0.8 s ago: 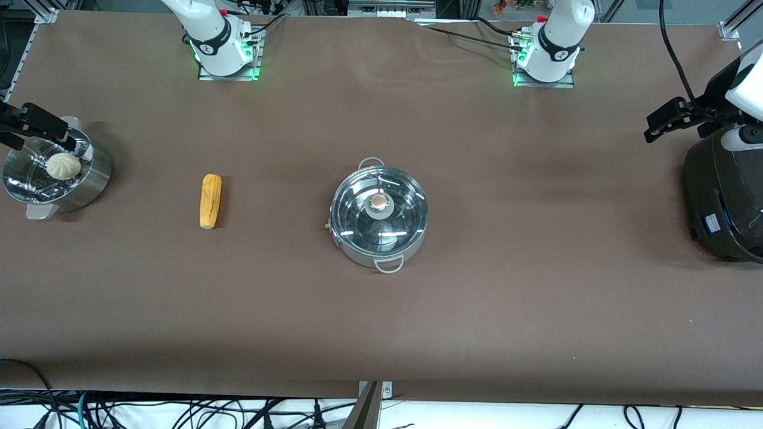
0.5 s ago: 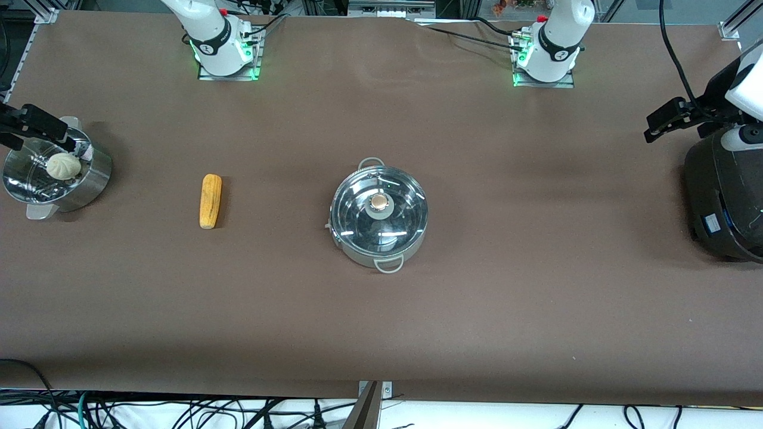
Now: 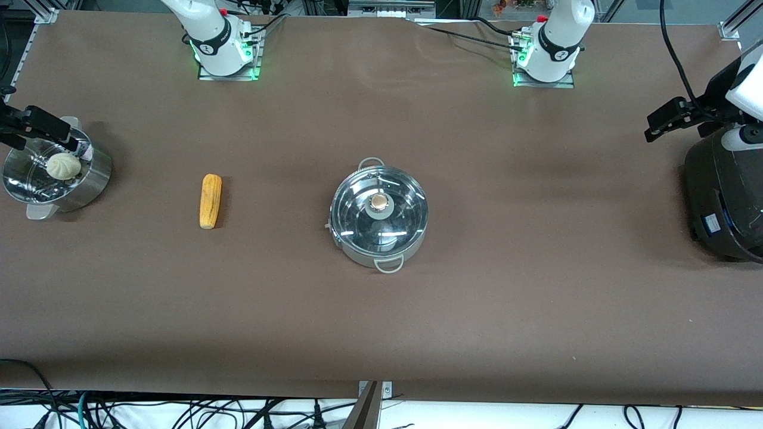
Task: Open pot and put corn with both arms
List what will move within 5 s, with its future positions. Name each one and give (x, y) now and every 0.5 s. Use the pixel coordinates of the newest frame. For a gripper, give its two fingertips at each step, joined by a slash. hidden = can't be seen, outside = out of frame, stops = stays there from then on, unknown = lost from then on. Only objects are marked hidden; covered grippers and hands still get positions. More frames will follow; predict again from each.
robot's left gripper: (648, 137)/(697, 132) (648, 137)/(697, 132) (647, 134)/(696, 129) (646, 133)/(695, 129) (646, 133)/(695, 129) (646, 133)/(696, 129) (640, 140)/(689, 136) (587, 170)/(628, 168) (476, 188)/(513, 179) (394, 188)/(430, 176) (374, 210)/(408, 198)
robot's right gripper: (26, 145)/(73, 146) (32, 145)/(79, 146) (35, 144)/(81, 145) (34, 142)/(80, 144) (53, 143)/(97, 144) (115, 172)/(152, 176) (160, 183)/(193, 188) (179, 190)/(210, 194) (194, 200)/(224, 204) (203, 200)/(219, 202) (193, 196)/(203, 197)

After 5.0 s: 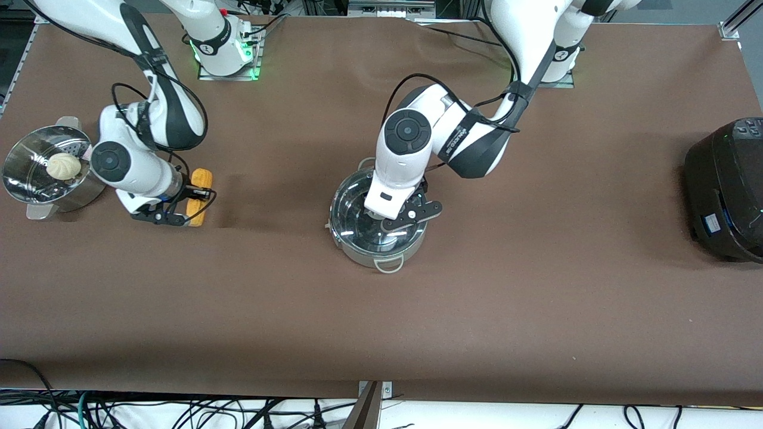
yellow corn cob: (199, 197) (178, 191) (157, 186) (163, 185) (209, 185) (256, 188) (313, 198) (371, 208) (385, 219) (392, 221) (397, 220)
glass pot lid with knob: (379, 210) (379, 210) (379, 210) (403, 208) (469, 202) (527, 198) (539, 201) (551, 203) stops
robot's left gripper: (374, 209)/(408, 198) (368, 210)/(401, 199) (371, 209)/(389, 203) (371, 209)/(389, 203) (426, 216)/(446, 210) (539, 192)/(560, 192) (568, 203)/(585, 206) (553, 198)/(569, 201) (553, 198)/(574, 202) (604, 180)/(641, 186) (643, 143)/(689, 141)
robot's right gripper: (194, 196)/(204, 198) (161, 187)/(173, 189) (146, 184)/(159, 185) (135, 182)/(149, 183) (165, 175)/(177, 176) (263, 191)/(274, 190) (345, 206)/(355, 205) (374, 208)/(383, 208) (374, 212)/(394, 214) (364, 208)/(397, 211) (272, 192)/(311, 198)

